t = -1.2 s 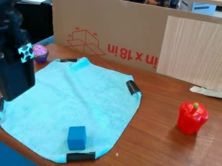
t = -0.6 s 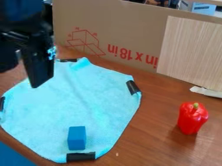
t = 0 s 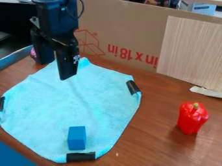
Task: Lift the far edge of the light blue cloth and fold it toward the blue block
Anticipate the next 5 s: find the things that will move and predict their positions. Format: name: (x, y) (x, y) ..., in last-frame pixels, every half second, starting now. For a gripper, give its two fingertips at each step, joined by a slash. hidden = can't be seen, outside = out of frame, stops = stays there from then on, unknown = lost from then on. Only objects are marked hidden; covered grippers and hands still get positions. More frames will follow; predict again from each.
black robot gripper: (68, 77)/(47, 62) (75, 67)/(57, 54) (76, 63)/(60, 51) (77, 58)/(63, 48) (78, 54)/(67, 45) (76, 55)/(66, 46) (77, 59)/(67, 50) (78, 62)/(68, 53) (73, 62)/(63, 54) (71, 65)/(63, 58) (69, 66)/(64, 62)

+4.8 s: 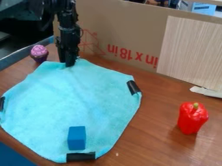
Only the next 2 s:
light blue cloth: (71, 106) (70, 106) (69, 103) (69, 108) (70, 115)
black robot gripper: (70, 66)/(64, 62) (69, 65)/(65, 61) (73, 57)/(68, 53) (77, 73)/(73, 69) (83, 91)/(79, 87)

